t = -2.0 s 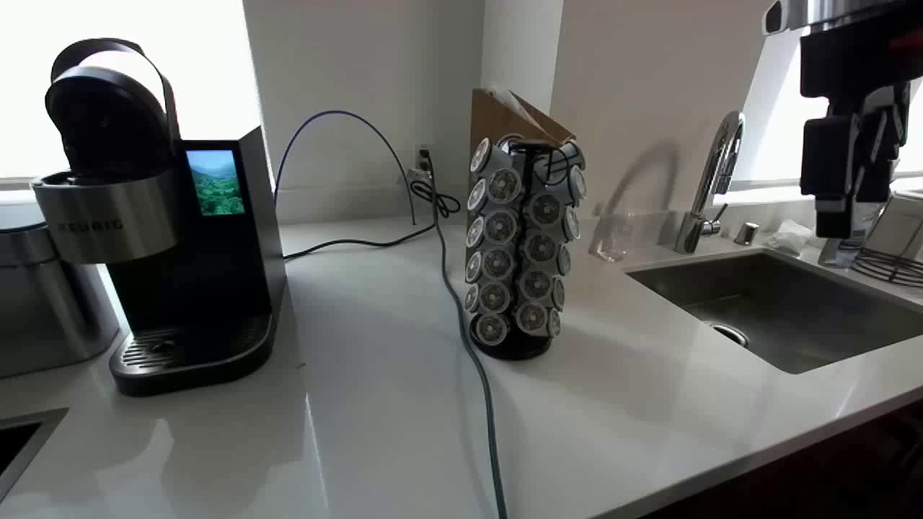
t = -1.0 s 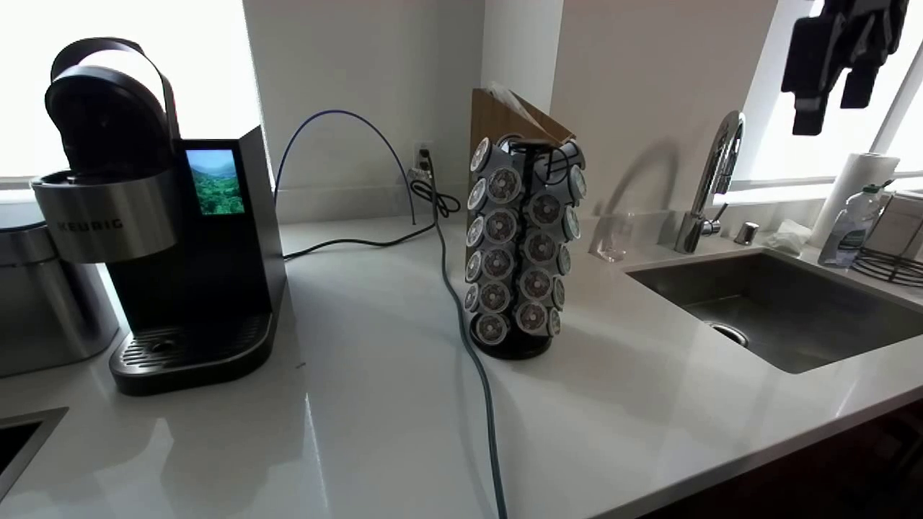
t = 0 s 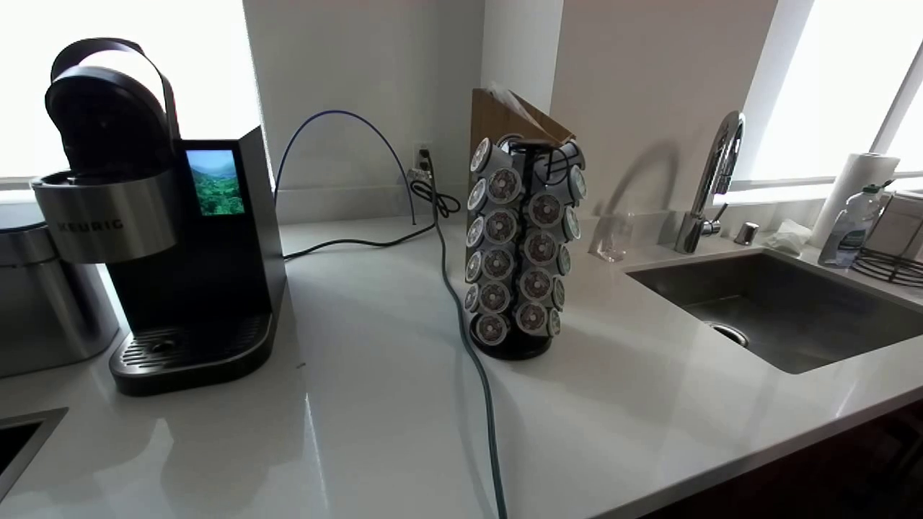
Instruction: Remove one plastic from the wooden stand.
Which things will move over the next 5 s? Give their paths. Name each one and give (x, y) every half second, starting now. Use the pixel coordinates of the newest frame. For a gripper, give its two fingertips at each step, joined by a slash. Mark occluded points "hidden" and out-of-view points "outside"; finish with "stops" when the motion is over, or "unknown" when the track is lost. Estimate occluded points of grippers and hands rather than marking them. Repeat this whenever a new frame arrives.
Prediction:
clear plastic packet: (531, 133) (531, 133) (531, 133) (531, 133) (531, 133) (531, 133) (532, 131) (533, 124) (534, 113) (534, 107) (535, 116)
gripper: outside outside (624, 28)/(584, 25) (569, 75)/(533, 78) (538, 88)/(507, 92) (525, 99)/(507, 103) (516, 100)/(515, 100) (520, 90)/(520, 91) (522, 73)/(522, 73) (523, 62)/(523, 62) (523, 72)/(522, 72)

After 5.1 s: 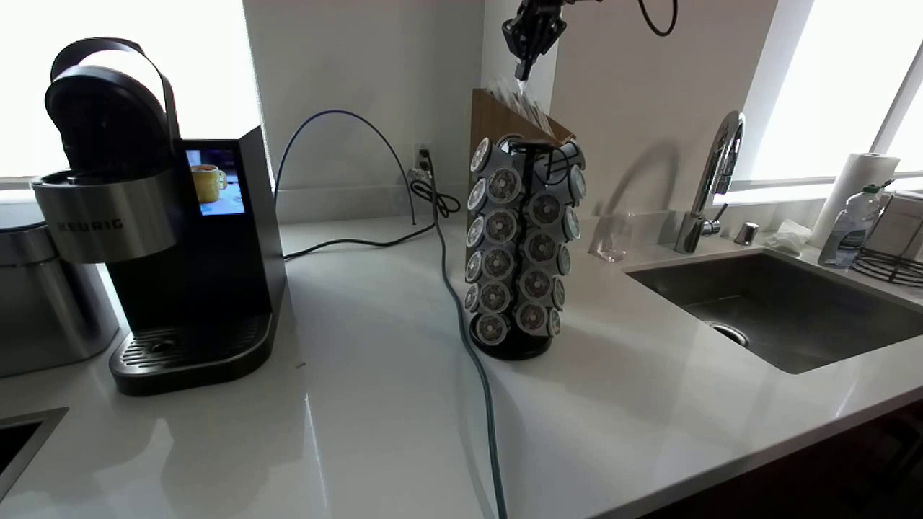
gripper: (522, 78)/(521, 78) (528, 73)/(514, 77) (559, 37)/(520, 40) (575, 53)/(531, 51) (579, 63)/(533, 60) (588, 83)/(540, 77) (585, 82)/(538, 73) (573, 81)/(528, 69) (571, 89)/(527, 78) (563, 94)/(520, 80) (554, 91)/(513, 75)

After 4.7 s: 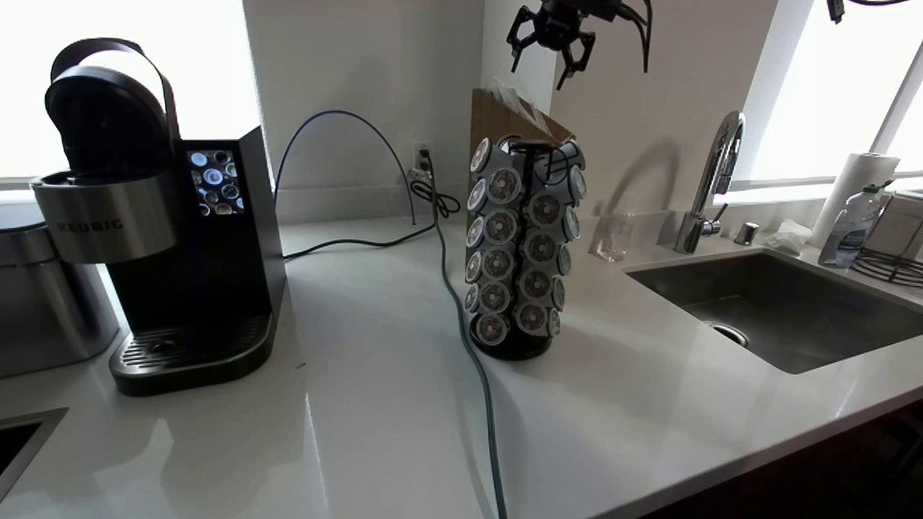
clear plastic packet: (537, 124) (537, 124) (541, 123) (550, 117) (552, 108) (566, 80) (607, 58) (650, 100) (668, 184) (671, 251) (675, 306)
gripper: (558, 88)/(516, 73) (554, 96)/(513, 80) (563, 104)/(520, 91) (558, 97)/(532, 89) (548, 80)/(547, 79) (565, 39)/(565, 39) outside (676, 38)/(676, 38) (679, 170)/(679, 170) (697, 264)/(697, 264) (700, 273)/(699, 273)

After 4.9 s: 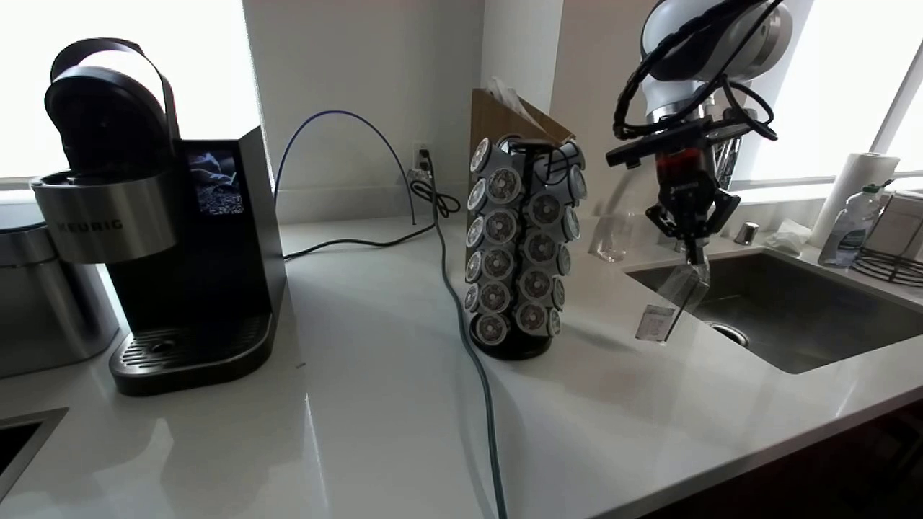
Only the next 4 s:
clear plastic packet: (674, 300) (679, 324) (684, 347) (686, 358) (675, 342) (652, 329) stops
gripper: (698, 264)/(697, 264) (712, 312)/(711, 312) (714, 341)/(713, 341) (707, 331)/(706, 331) (663, 306)/(662, 306) (632, 285)/(621, 279) (655, 263)/(620, 249) (802, 200)/(728, 207) outside/(822, 96)

